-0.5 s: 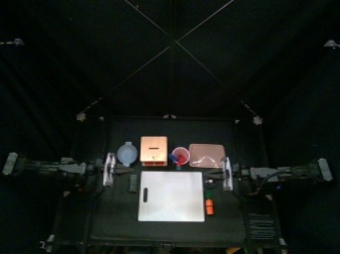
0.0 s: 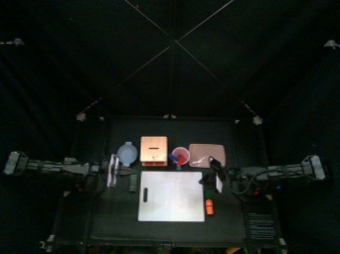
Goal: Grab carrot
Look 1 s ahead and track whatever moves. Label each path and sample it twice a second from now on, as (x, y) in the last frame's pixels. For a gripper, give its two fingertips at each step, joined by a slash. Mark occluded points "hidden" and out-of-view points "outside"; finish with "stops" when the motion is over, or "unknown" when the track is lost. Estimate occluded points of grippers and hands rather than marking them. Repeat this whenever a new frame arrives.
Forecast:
robot's right gripper: (200, 180)/(200, 180) (213, 189)/(213, 188) (218, 192)/(219, 192)

